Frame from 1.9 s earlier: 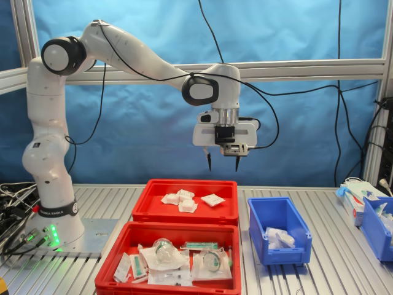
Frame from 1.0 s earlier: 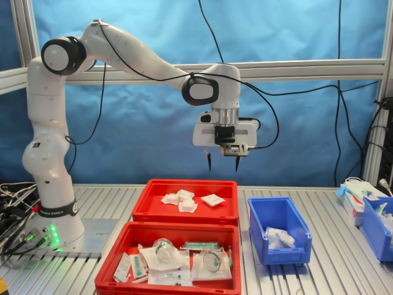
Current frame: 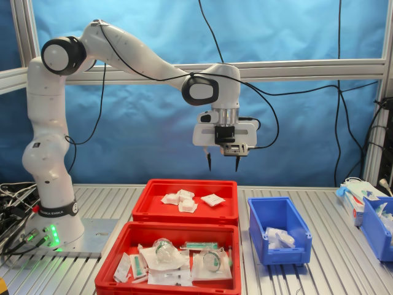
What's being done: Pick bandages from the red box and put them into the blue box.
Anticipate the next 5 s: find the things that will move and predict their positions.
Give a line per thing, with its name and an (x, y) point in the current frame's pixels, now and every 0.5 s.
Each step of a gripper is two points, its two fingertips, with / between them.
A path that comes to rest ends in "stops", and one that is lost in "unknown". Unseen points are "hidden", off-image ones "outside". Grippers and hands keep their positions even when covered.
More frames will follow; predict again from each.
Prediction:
gripper: (212, 166)/(236, 167) (212, 166)/(236, 167) (212, 166)/(236, 167) (212, 166)/(236, 167) (212, 166)/(236, 167) (210, 168)/(234, 168) (203, 180)/(226, 182) (199, 195)/(221, 196) (192, 198)/(213, 200) (193, 191)/(213, 191) (191, 194)/(210, 193)

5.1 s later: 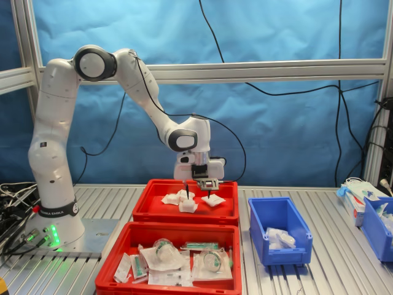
white wrapped bandage: (188, 206) (188, 206) (188, 206) (188, 206) (188, 206) (187, 206) (186, 205) (186, 206) (192, 205) (208, 193) (221, 175)
gripper: (189, 195)/(209, 195) (187, 196)/(206, 195) (184, 195)/(202, 193) (180, 201)/(198, 200) (178, 203)/(196, 203) (180, 203)/(195, 203) (184, 203)/(192, 202) (187, 202)/(189, 202) (191, 204)/(193, 204) (209, 190)/(211, 190) (221, 166)/(223, 166)

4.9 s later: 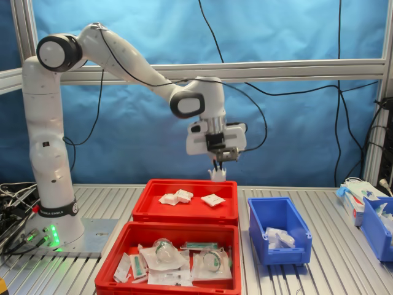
white wrapped bandage: (217, 175) (237, 175) (257, 175) (270, 181) (277, 191) (280, 192) (281, 190) (274, 233) stops
gripper: (218, 170)/(221, 170) (236, 150)/(238, 149) (256, 161)/(259, 161) (272, 177)/(275, 177) (276, 187)/(279, 186) (279, 183)/(282, 183) (280, 183)/(282, 183) (277, 184)/(285, 183) (270, 184)/(291, 182) (253, 169)/(279, 169) (235, 145)/(260, 147)

